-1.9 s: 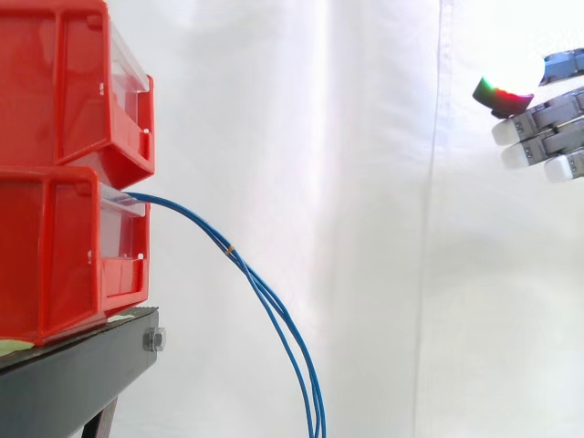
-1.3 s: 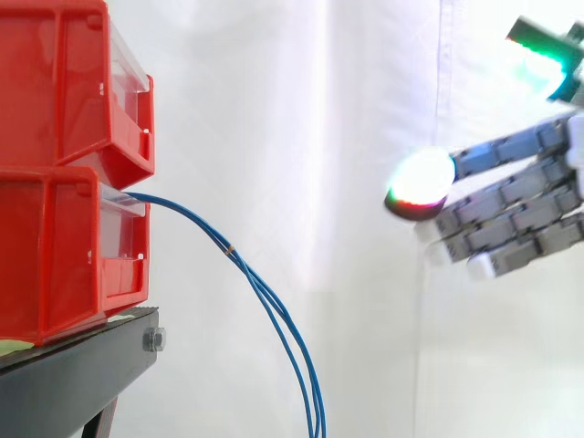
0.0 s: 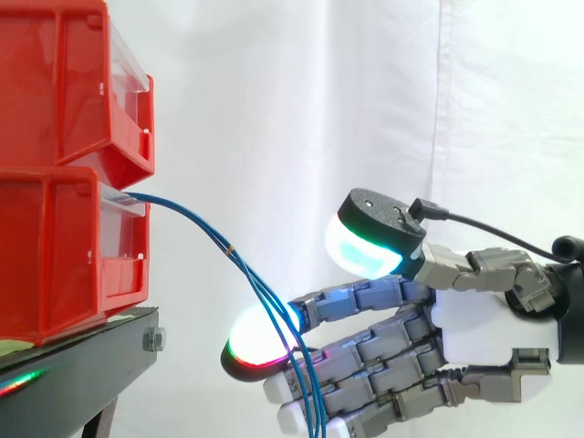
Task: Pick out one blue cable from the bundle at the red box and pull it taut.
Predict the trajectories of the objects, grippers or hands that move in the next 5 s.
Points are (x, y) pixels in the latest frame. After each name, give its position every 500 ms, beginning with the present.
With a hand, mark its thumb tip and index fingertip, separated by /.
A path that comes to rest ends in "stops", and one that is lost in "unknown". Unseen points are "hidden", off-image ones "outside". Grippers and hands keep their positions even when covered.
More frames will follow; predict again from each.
blue cable with tape marker: (262, 284) (262, 284) (263, 284) (264, 284) (264, 284) (263, 284) (272, 279) (285, 271) (292, 265) stops
blue cable: (255, 287) (255, 287) (255, 287) (255, 287) (255, 287) (255, 287) (263, 284) (276, 277) (282, 273) stops
blue cable: (259, 286) (259, 286) (260, 286) (261, 286) (261, 286) (260, 286) (269, 281) (282, 273) (288, 267) stops
five-fingered robot hand: (343, 243)/(250, 338) (319, 251)/(219, 341) (309, 248)/(206, 338) (300, 238)/(197, 326) (296, 230)/(198, 308) (297, 234)/(208, 305) (292, 233)/(220, 295) (287, 229)/(229, 283) (283, 215)/(227, 272) (282, 218)/(228, 271) (290, 212)/(230, 271)

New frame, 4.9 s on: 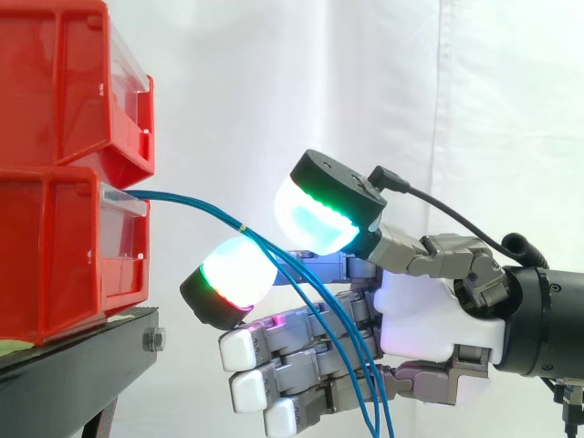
blue cable with tape marker: (297, 263) (292, 267) (292, 261) (296, 252) (304, 245) (312, 244) (310, 244) (307, 244) (307, 239) (308, 235) (315, 230)
blue cable: (286, 272) (286, 269) (288, 261) (292, 251) (299, 247) (306, 249) (305, 248) (302, 246) (302, 243) (303, 240) (309, 239)
blue cable: (293, 266) (289, 268) (291, 261) (294, 251) (301, 245) (308, 245) (306, 245) (302, 243) (302, 239) (303, 236) (312, 231)
five-fingered robot hand: (291, 208)/(228, 271) (287, 229)/(236, 272) (286, 224)/(239, 262) (286, 209)/(240, 248) (286, 196)/(240, 240) (282, 189)/(241, 240) (277, 189)/(246, 241) (277, 189)/(246, 240) (274, 184)/(244, 236) (272, 178)/(241, 232) (270, 168)/(240, 228)

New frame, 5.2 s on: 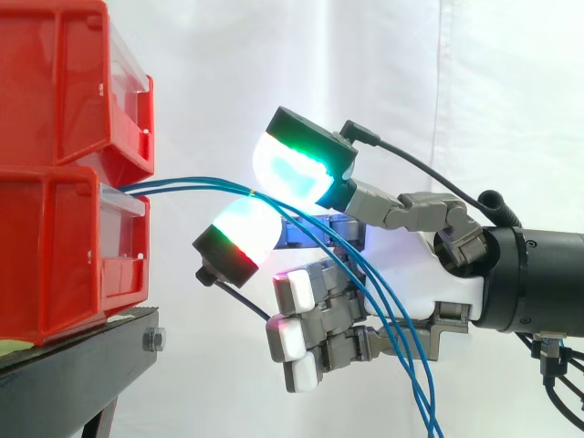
blue cable with tape marker: (322, 227) (320, 230) (306, 234) (305, 232) (304, 229) (305, 222) (328, 215) (320, 223) (312, 228) (316, 223) (338, 207)
blue cable: (316, 240) (313, 239) (300, 239) (299, 237) (297, 235) (292, 232) (284, 239) (255, 262) (237, 277) (247, 272) (271, 260)
blue cable: (320, 228) (315, 230) (296, 235) (292, 231) (291, 227) (295, 223) (304, 218) (310, 224) (310, 228) (313, 221) (334, 205)
five-fingered robot hand: (268, 162)/(241, 227) (283, 169)/(241, 227) (274, 183)/(237, 226) (270, 180)/(234, 222) (270, 175)/(236, 217) (277, 173)/(245, 213) (286, 181)/(246, 210) (276, 151)/(231, 214) (266, 151)/(223, 219) (268, 163)/(232, 215) (278, 147)/(249, 202)

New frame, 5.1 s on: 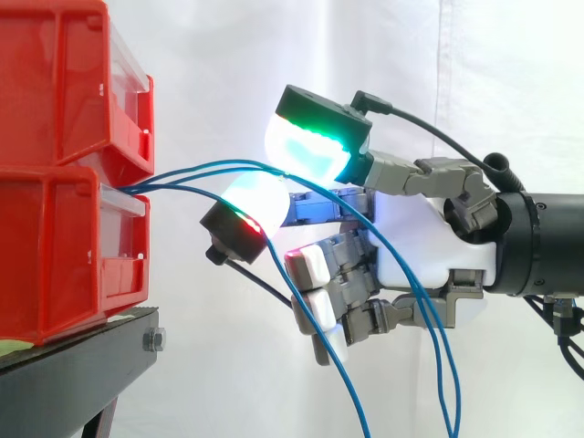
blue cable with tape marker: (342, 203) (325, 203) (326, 204) (326, 205) (326, 205) (325, 205) (326, 199) (327, 192) (329, 185) (330, 181) (337, 184)
blue cable: (276, 257) (242, 274) (239, 276) (238, 276) (236, 277) (233, 278) stops
blue cable: (338, 202) (320, 202) (318, 202) (317, 200) (315, 199) (313, 197) (298, 218) (280, 245) (265, 267) (264, 272) (261, 275)
five-fingered robot hand: (280, 144)/(252, 200) (289, 150)/(254, 198) (300, 151)/(260, 196) (303, 152)/(262, 195) (304, 153)/(264, 194) (305, 154)/(265, 193) (304, 145)/(265, 187) (302, 134)/(264, 181) (299, 124)/(263, 174) (295, 117)/(262, 168) (302, 125)/(272, 175)

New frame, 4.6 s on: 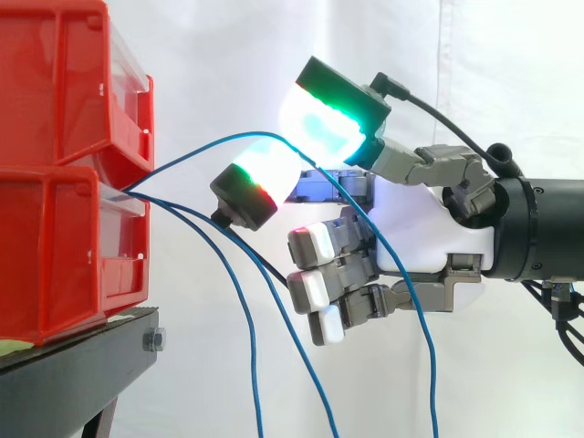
blue cable with tape marker: (330, 180) (339, 186) (347, 191) (355, 197) (377, 183) (375, 167) (363, 161) (371, 165) (381, 158) (373, 156) (371, 165)
blue cable: (264, 273) (260, 276) (256, 279) (252, 282) stops
five-fingered robot hand: (294, 116)/(262, 167) (304, 127)/(274, 177) (315, 139)/(287, 187) (325, 151)/(299, 197) (347, 141)/(325, 191) (346, 129)/(330, 177) (330, 122)/(310, 165) (334, 126)/(312, 169) (333, 123)/(310, 166) (333, 123)/(309, 166) (333, 130)/(308, 173)

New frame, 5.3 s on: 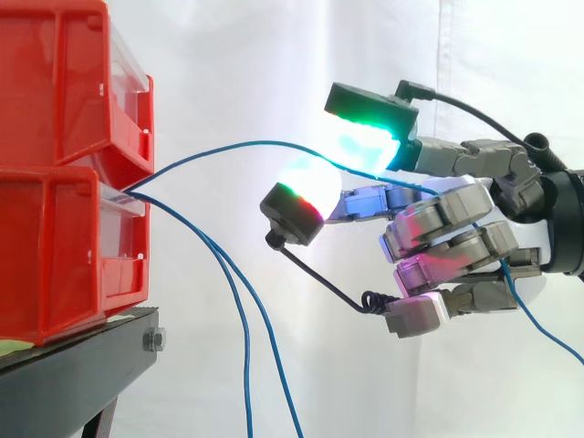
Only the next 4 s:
blue cable with tape marker: (369, 176) (377, 183) (371, 162) (385, 174) (389, 173) (391, 168) (391, 167) stops
five-fingered robot hand: (332, 140)/(308, 183) (333, 144)/(308, 188) (333, 125)/(308, 169) (386, 155)/(365, 197) (395, 155)/(373, 197) (391, 145)/(369, 187) stops

